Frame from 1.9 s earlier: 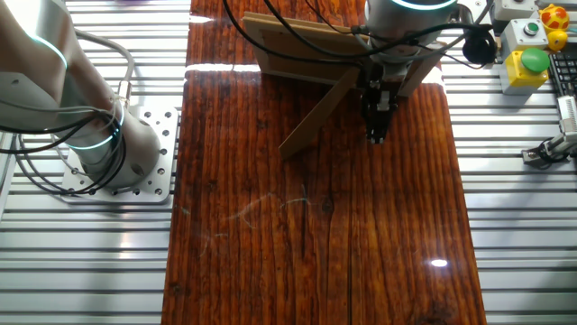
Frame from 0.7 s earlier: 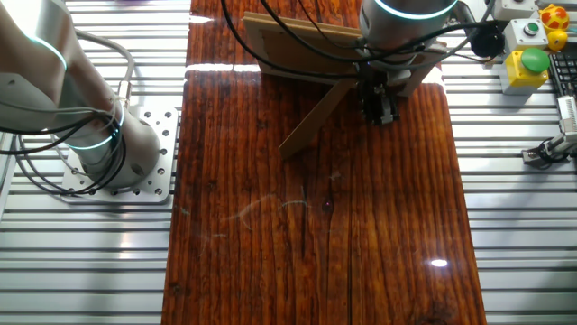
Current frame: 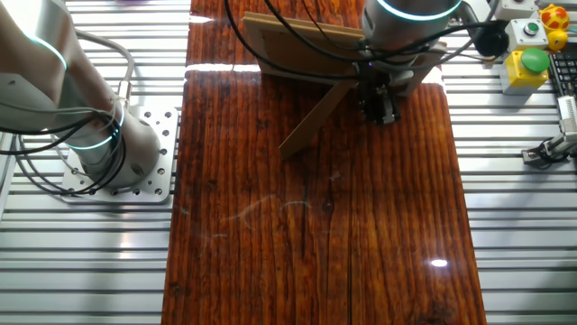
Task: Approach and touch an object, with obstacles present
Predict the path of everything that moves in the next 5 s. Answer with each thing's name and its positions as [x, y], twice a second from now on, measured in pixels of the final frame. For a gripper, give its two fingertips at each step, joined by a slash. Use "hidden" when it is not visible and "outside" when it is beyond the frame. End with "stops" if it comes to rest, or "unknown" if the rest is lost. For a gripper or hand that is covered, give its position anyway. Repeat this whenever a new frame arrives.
gripper: [367, 119]/[367, 119] [366, 119]/[366, 119] [371, 111]/[371, 111] [380, 77]/[380, 77] [382, 65]/[382, 65] [380, 65]/[380, 65] [381, 66]/[381, 66] [381, 65]/[381, 65] [384, 36]/[384, 36] [391, 28]/[391, 28] [397, 30]/[397, 30]

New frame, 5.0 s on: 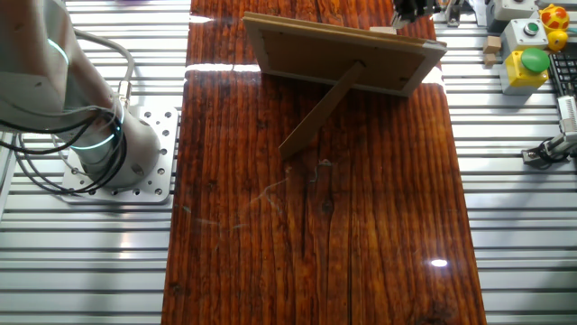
gripper: [397, 30]/[397, 30] [397, 41]/[397, 41] [393, 52]/[393, 52] [389, 54]/[389, 54] [386, 58]/[386, 58] stops

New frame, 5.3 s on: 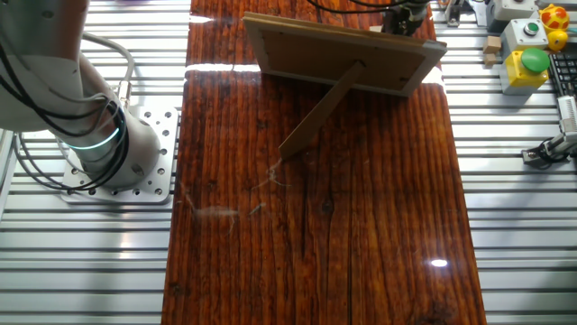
gripper: [386, 61]/[386, 61] [386, 61]/[386, 61] [387, 62]/[387, 62] [389, 46]/[389, 46] [390, 30]/[390, 30] [390, 29]/[390, 29] [391, 29]/[391, 29] [390, 30]/[390, 30] [399, 24]/[399, 24] [399, 43]/[399, 43] [390, 82]/[390, 82]

